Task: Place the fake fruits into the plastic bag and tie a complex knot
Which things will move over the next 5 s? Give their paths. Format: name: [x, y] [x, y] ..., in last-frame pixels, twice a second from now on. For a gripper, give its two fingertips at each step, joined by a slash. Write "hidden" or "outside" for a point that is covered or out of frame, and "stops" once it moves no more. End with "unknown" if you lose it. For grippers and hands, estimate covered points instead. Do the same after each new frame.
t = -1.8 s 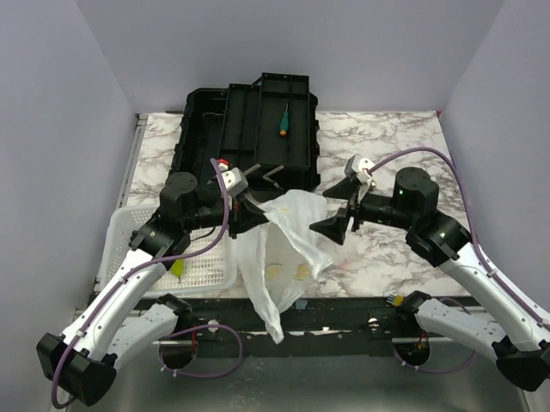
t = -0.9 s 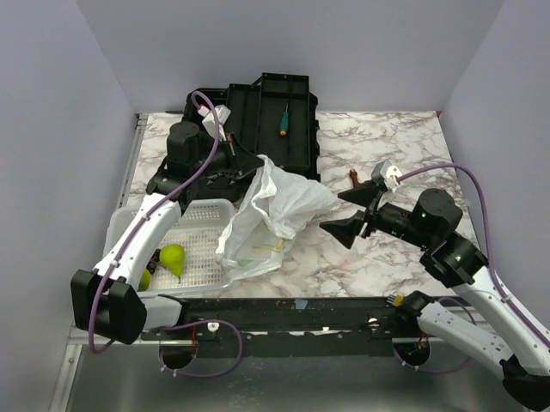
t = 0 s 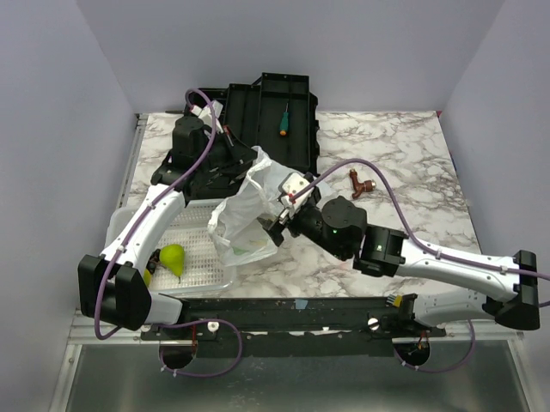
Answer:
white plastic bag with lemon print: [258, 209] [259, 200] [263, 203] [273, 216] [282, 216] [284, 215] [284, 217] [285, 220] [290, 217] [296, 220] [291, 229]
green pear: [173, 259] [173, 259] [173, 259] [173, 259] [173, 259] [173, 259] [174, 210] [249, 178] [277, 221] [271, 241] [292, 243]
robot's left gripper: [257, 153]/[257, 153] [255, 153]/[256, 153] [263, 154]/[264, 154] [199, 143]/[224, 160] [160, 222]/[183, 240] [165, 242]/[183, 263] [166, 232]/[180, 247] [235, 128]/[248, 157] [284, 216]/[282, 241] [270, 223]/[267, 245] [287, 198]/[288, 232]
robot's right gripper: [258, 215]/[283, 185] [282, 175]/[295, 163] [300, 190]/[300, 190] [304, 207]/[304, 207] [311, 202]/[311, 202] [311, 204]/[311, 204] [311, 208]/[311, 208] [309, 210]/[309, 210] [311, 194]/[312, 194] [319, 208]/[320, 208] [320, 217]/[321, 217]

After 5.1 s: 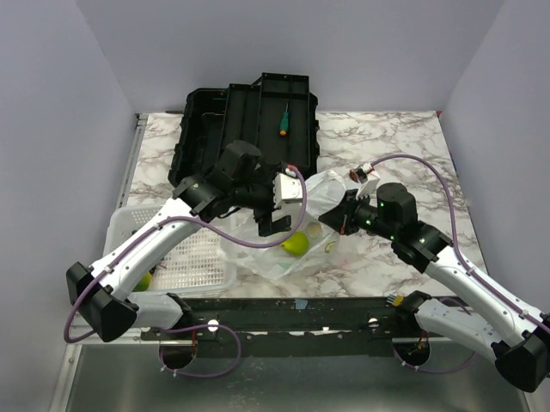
white plastic bag with lemon print: [290, 230] [291, 227] [291, 227] [291, 227] [291, 227] [291, 227] [292, 225] [295, 222] [300, 218] stops
green and orange mango: [139, 278] [139, 278] [139, 278] [142, 277] [145, 275] [168, 238] [237, 210] [298, 211] [315, 212] [315, 215] [317, 217]
robot's left gripper: [289, 193]/[292, 228] [203, 158]/[227, 182] [144, 238]/[170, 256] [128, 257]/[153, 276] [134, 269]/[155, 284] [149, 229]/[168, 242] [243, 192]/[251, 218] [308, 207]/[304, 231] [325, 201]/[319, 224] [318, 194]/[312, 227] [251, 171]/[262, 202]
robot's right gripper: [320, 216]/[321, 216] [324, 211]/[325, 211] [325, 212]/[325, 212] [324, 213]/[324, 213] [323, 214]/[323, 214] [323, 214]/[323, 214] [322, 210]/[322, 210] [323, 209]/[323, 209] [324, 208]/[324, 208] stops

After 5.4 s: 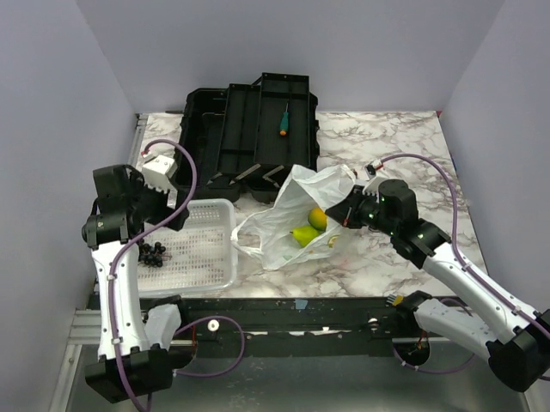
white plastic bag with lemon print: [299, 221] [299, 221] [299, 221] [298, 221] [298, 221] [298, 221] [298, 221] [296, 221] [296, 216] [328, 212] [333, 211]
green pear: [304, 235] [304, 236] [302, 237] [301, 237] [301, 237] [301, 237] [301, 237] [300, 237] [296, 234] [323, 245] [328, 246]
bunch of dark grapes: [147, 251] [147, 251] [148, 252] [150, 253] [155, 252] [164, 248] [206, 225] [267, 219] [304, 199] hidden hidden
robot's left gripper: [160, 200]/[190, 212] [138, 246]/[169, 251] [137, 250]/[167, 251] [152, 251]/[167, 252] [152, 252]/[167, 254] [162, 241]/[163, 241] [200, 218]/[200, 219] [269, 211]/[269, 212] [309, 193]/[309, 194] [334, 189]/[334, 190] [345, 206]/[345, 208]
robot's right gripper: [327, 210]/[327, 210] [325, 212]/[326, 212] [325, 211]/[325, 211] [325, 212]/[325, 212] [325, 212]/[325, 212] [325, 212]/[325, 212] [324, 212]/[324, 212] [324, 211]/[324, 211] [323, 207]/[323, 207] [328, 196]/[328, 196] [338, 198]/[338, 198]

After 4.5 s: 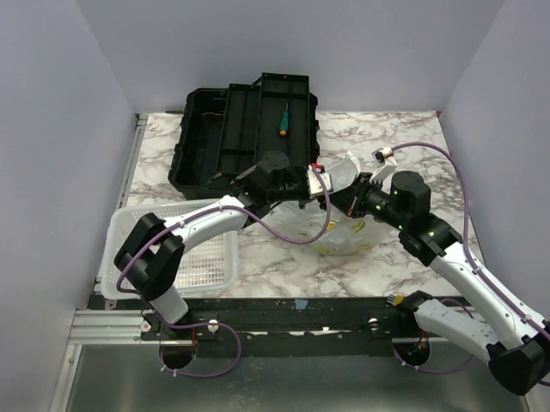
white plastic bag with lemon print: [328, 212] [333, 211] [331, 214] [329, 216] [328, 217] [322, 212] [316, 214] [310, 215] [309, 215] [282, 214] [292, 215]
green pear: [323, 245] [328, 246] [324, 241] [321, 238] [318, 238] [303, 235] [292, 236] [282, 236] [287, 239] hidden hidden
bunch of dark grapes: hidden hidden hidden [336, 223] [333, 223] [325, 220] [312, 220] [299, 220] [303, 221] hidden hidden
robot's left gripper: [334, 190]/[334, 191] [345, 205]/[346, 208] [296, 173]/[307, 202] [244, 202]/[267, 209] [262, 195]/[281, 196] [271, 190]/[271, 191] [268, 193]/[268, 193] [270, 194]/[271, 194] [267, 194]/[268, 194] [252, 154]/[253, 155] [230, 174]/[231, 175]
robot's right gripper: [328, 196]/[328, 196] [338, 198]/[339, 198] [347, 199]/[347, 199] [347, 211]/[348, 211] [347, 214]/[348, 214] [346, 196]/[371, 191] [355, 186]/[384, 181] [324, 175]/[345, 165] [338, 169]/[338, 169] [363, 158]/[364, 158] [365, 165]/[365, 165]

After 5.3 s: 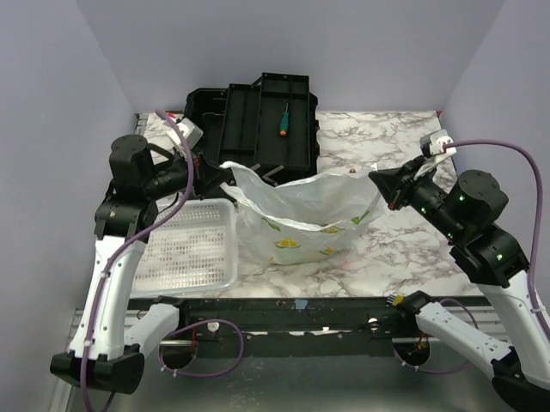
robot's left gripper: [232, 171]/[232, 171] [210, 171]/[223, 183] [267, 141]/[277, 186] [335, 136]/[338, 181] [350, 150]/[355, 184] [351, 169]/[352, 172] [348, 176]/[348, 177] [348, 180]/[348, 182] [349, 180]/[349, 180] [349, 177]/[349, 178] [347, 165]/[347, 165]
robot's right gripper: [371, 170]/[372, 170] [357, 171]/[358, 171] [341, 176]/[342, 175] [342, 164]/[343, 163] [340, 163]/[342, 161] [340, 166]/[346, 160] [345, 198]/[365, 168] [335, 193]/[337, 189] [334, 195]/[336, 190] [324, 200]/[336, 174] [325, 175]/[342, 162]

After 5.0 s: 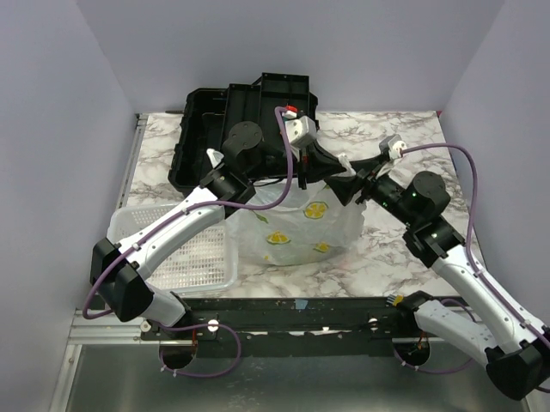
white plastic bag with lemon print: [294, 219] [290, 218] [290, 219] [294, 226] [296, 234] [300, 245] [299, 246] [300, 248] [294, 243] [291, 241] [288, 238]
robot's left gripper: [347, 165]/[347, 166] [343, 152]/[343, 153] [339, 159]/[339, 160] [287, 149]/[301, 180] [300, 219]/[300, 220] [305, 233]/[305, 239] [309, 183]/[312, 209] [324, 196]/[324, 196] [325, 180]/[326, 181] [324, 177]/[324, 178] [308, 164]/[308, 164]
robot's right gripper: [326, 176]/[343, 163] [311, 166]/[331, 155] [318, 169]/[319, 169] [324, 183]/[324, 183] [321, 192]/[322, 192] [318, 207]/[318, 207] [310, 222]/[311, 221] [307, 229]/[313, 216] [311, 196]/[333, 183] [312, 201]/[322, 196] [312, 204]/[313, 204]

